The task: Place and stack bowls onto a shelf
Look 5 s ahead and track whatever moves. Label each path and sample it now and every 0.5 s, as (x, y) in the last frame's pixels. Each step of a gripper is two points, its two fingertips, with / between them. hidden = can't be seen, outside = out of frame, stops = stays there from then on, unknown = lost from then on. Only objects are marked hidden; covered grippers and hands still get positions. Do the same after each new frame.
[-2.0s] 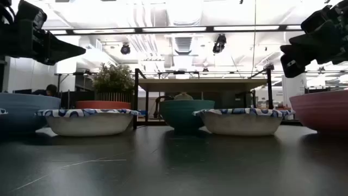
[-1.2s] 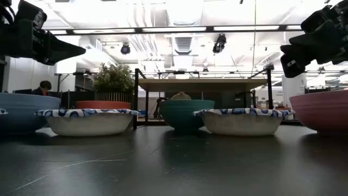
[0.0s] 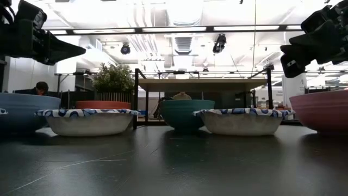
red ribbed bowl: (103, 115) (103, 115) (103, 115) (103, 115) (103, 115) (103, 115) (103, 115) (103, 115) (103, 115) (126, 89) (149, 62)
left gripper: (85, 51)/(84, 50) (86, 49)/(85, 48) (76, 13)/(73, 15) (68, 1)/(63, 3) (75, 25)/(72, 25) (85, 56)/(86, 54) (94, 87)/(96, 84) (94, 100)/(97, 98) (91, 112)/(94, 109) (116, 83)/(119, 81) (142, 55)/(144, 52)
right gripper: (289, 40)/(280, 48) (289, 35)/(280, 43) (274, 26)/(268, 34) (263, 30)/(259, 37) (257, 35)/(254, 41) (251, 39)/(249, 44) (254, 35)/(252, 40) (258, 45)/(256, 51) (259, 48)/(257, 53) stops

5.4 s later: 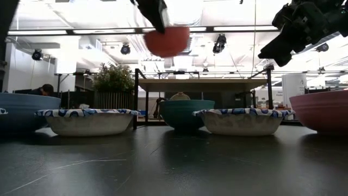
red ribbed bowl: (167, 41) (168, 52) (170, 62) (171, 70) stops
left gripper: (162, 32)/(164, 29) (163, 36)/(165, 34) (164, 40)/(166, 38) (164, 34)/(166, 32) (165, 6)/(163, 4) (138, 32)/(137, 29) (136, 38)/(138, 34) (135, 44)/(137, 39) stops
right gripper: (261, 51)/(258, 56) (261, 47)/(258, 53) (262, 43)/(258, 49) (263, 30)/(258, 38) (247, 23)/(244, 33) (270, 52)/(259, 61) (247, 69)/(241, 64) (242, 72)/(234, 65) (239, 86)/(232, 79) (237, 103)/(232, 95) (234, 120)/(232, 112)

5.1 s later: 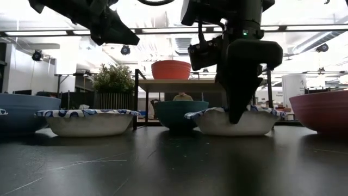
teal ribbed bowl: (181, 115) (181, 115) (181, 115) (181, 115) (181, 115) (181, 115) (181, 115) (181, 115) (181, 115) (182, 115) (191, 66)
blue-patterned paper bowl: (235, 121) (228, 73) (220, 25) (218, 32) (219, 53) (219, 73) stops
right gripper: (234, 123)/(232, 115) (230, 67)/(228, 63) (226, 11)/(223, 10) (223, 20)/(221, 19) (221, 44)/(219, 42) (218, 69)/(217, 65) (213, 34)/(210, 30) (191, 36)/(188, 33) (175, 102)/(174, 97) (178, 126)/(178, 118) (187, 65)/(187, 59)

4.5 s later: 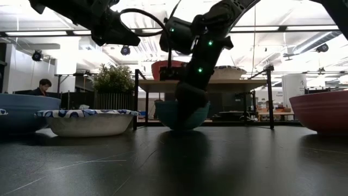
red ribbed bowl: (171, 70) (171, 70) (171, 70) (171, 70) (171, 70) (172, 70) (175, 70) (176, 70) (178, 70) stops
teal ribbed bowl: (182, 115) (191, 66) (199, 20) (201, 6) (194, 20) (182, 40) (180, 52) (178, 56) (178, 58) (178, 59) (180, 62)
blue-patterned paper bowl: (219, 73) (219, 73) (219, 73) (219, 73) (219, 73) (220, 73) (221, 73) (223, 73) (224, 73) stops
right gripper: (178, 126)/(178, 118) (187, 65)/(187, 59) (194, 12)/(193, 9) (191, 5)/(190, 4) (181, 22)/(180, 19) (169, 42)/(168, 39) (164, 50)/(164, 46) (161, 52)/(162, 49) (160, 53)/(161, 50) (160, 42)/(161, 40) (160, 45)/(162, 42)

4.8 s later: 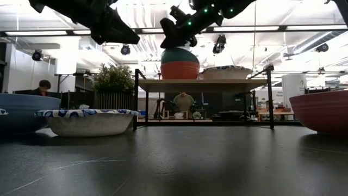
blue-patterned paper bowl: (88, 122) (88, 122) (88, 122) (88, 122) (88, 122) (88, 122) (88, 122) (88, 122) (94, 112) (162, 45) (197, 24)
left gripper: (137, 43)/(140, 38) (137, 44)/(139, 39) (136, 44)/(139, 39) (136, 44)/(139, 39) (136, 46)/(139, 41) (134, 53)/(136, 47) (115, 83)/(118, 77) (104, 118)/(106, 110) (103, 109)/(105, 102) (158, 31)/(159, 28) (195, 12)/(196, 9)
right gripper: (160, 47)/(162, 45) (160, 41)/(162, 39) (160, 38)/(162, 36) (167, 44)/(169, 42) (173, 38)/(176, 38) (197, 18)/(200, 19) (238, 8)/(240, 12) (248, 14)/(250, 18) (250, 16)/(253, 19) (261, 4)/(259, 13) (267, 2)/(263, 12)

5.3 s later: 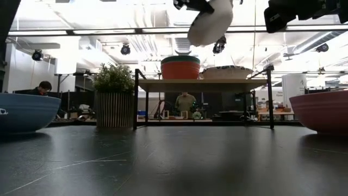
blue-patterned paper bowl: (210, 21) (221, 34) (220, 51) (227, 60) (226, 66) (226, 69) stops
left gripper: (212, 11)/(214, 9) (224, 29)/(226, 26) (221, 36)/(222, 33) (223, 42)/(224, 39) (225, 53)/(226, 50) (223, 56)/(224, 53) (219, 29)/(221, 26) (150, 27)/(152, 24) (42, 39)/(46, 37) (3, 76)/(17, 76) (20, 103)/(26, 100)

